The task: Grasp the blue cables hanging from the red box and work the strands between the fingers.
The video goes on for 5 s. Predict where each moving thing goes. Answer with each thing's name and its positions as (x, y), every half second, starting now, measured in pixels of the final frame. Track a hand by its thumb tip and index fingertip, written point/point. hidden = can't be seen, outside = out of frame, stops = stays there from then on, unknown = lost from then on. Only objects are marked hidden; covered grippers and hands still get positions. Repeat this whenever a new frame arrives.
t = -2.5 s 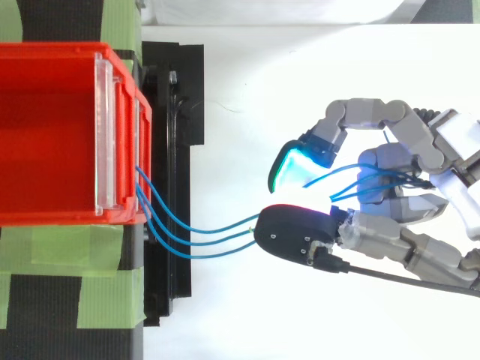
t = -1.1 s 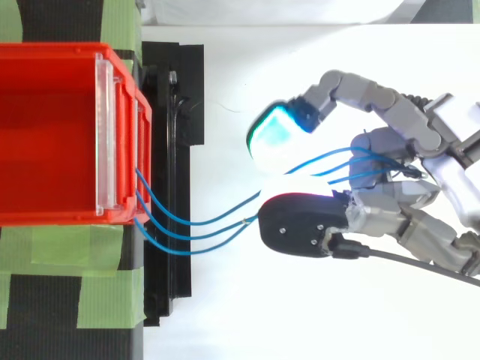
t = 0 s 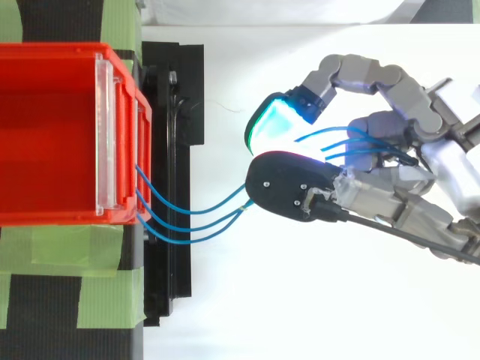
blue cable bundle: (265, 183) (266, 180) (267, 178) (263, 185) (256, 201) (252, 208) (252, 210) (252, 211) (251, 211) (253, 209) (257, 205)
robot hand: (253, 162)/(255, 161) (258, 168)/(260, 134) (262, 174)/(265, 106) (252, 177)/(258, 163) (243, 191)/(239, 184) (236, 196)/(230, 191) (233, 198)/(233, 201) (228, 197)/(233, 200) (227, 200)/(235, 202) (231, 197)/(238, 195) (238, 191)/(243, 182)

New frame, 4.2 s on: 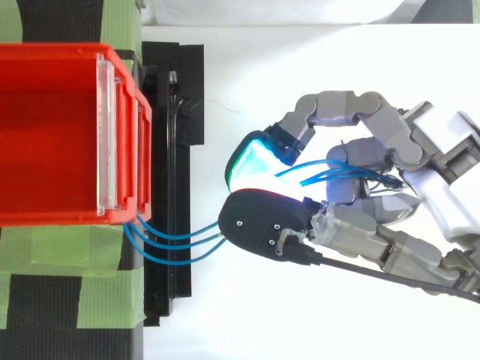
blue cable bundle: (251, 211) (255, 207) (256, 203) (251, 206) (248, 214) (245, 222) (247, 220) (252, 212) (246, 219) (238, 241) (238, 245)
robot hand: (227, 200)/(235, 202) (234, 194)/(240, 190) (237, 189)/(240, 163) (237, 199)/(236, 145) (231, 211)/(232, 175) (224, 223)/(229, 205) (224, 219)/(228, 207) (229, 205)/(229, 189) (223, 211)/(215, 197) (221, 259)/(215, 245) (221, 263)/(220, 254)

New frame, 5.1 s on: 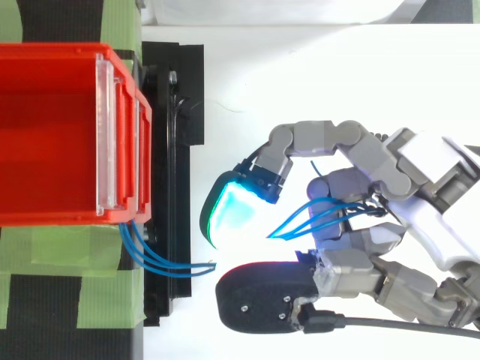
blue cable bundle: (238, 246) (240, 261) (240, 262) (235, 266) (230, 269) (224, 277) (219, 287) (217, 288) (219, 282) (223, 268) (231, 254)
robot hand: (221, 264)/(221, 256) (222, 276)/(233, 274) (223, 279)/(235, 275) (216, 292)/(224, 267) (209, 306)/(212, 258) (202, 321)/(206, 271) (196, 337)/(201, 289) (198, 343)/(205, 292) (199, 319)/(211, 290) (205, 291)/(210, 257) (205, 264)/(214, 245)

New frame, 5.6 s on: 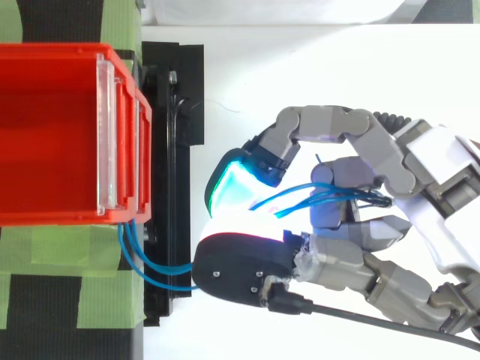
blue cable bundle: (240, 236) (235, 245) (231, 254) (219, 272) (218, 270) (217, 267) (214, 264) (211, 272) (211, 264) (211, 259) (209, 274)
robot hand: (204, 231)/(218, 230) (200, 252)/(210, 224) (196, 273)/(201, 217) (186, 313)/(188, 263) (182, 290)/(189, 273) (184, 282)/(182, 267) (188, 276)/(170, 261) (191, 290)/(187, 268) (197, 274)/(197, 263) (197, 266)/(196, 251) (193, 289)/(194, 272)

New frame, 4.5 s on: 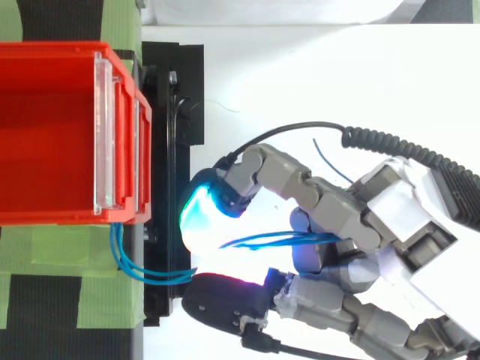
blue cable bundle: (211, 259) (209, 274) (206, 288) (203, 292) (199, 290) (199, 289) (201, 306) (209, 308) (220, 307) (219, 310) (219, 297)
robot hand: (197, 266)/(196, 251) (193, 289)/(194, 272) (189, 312)/(191, 294) (186, 315)/(178, 303) (184, 304)/(156, 304) (182, 301)/(157, 304) (179, 347)/(172, 334) (186, 351)/(190, 336) (194, 355)/(214, 334) (196, 358)/(211, 340) (189, 338)/(191, 310)

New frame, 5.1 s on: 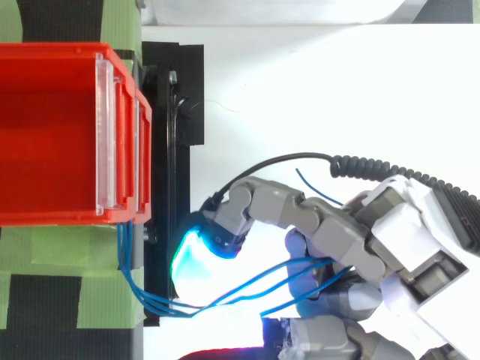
blue cable bundle: (219, 294) (219, 294) (219, 294) (216, 300) (211, 310) (211, 310) (210, 303) (209, 297) (208, 302) (207, 309) (205, 308)
robot hand: (187, 332)/(187, 301) (190, 337)/(188, 298) (192, 340)/(188, 292) (190, 346)/(185, 293) (187, 358)/(184, 319) (189, 354)/(185, 326) (190, 334)/(175, 305) (190, 321)/(174, 298) (191, 331)/(180, 305) (192, 346)/(192, 322) (193, 339)/(186, 323)

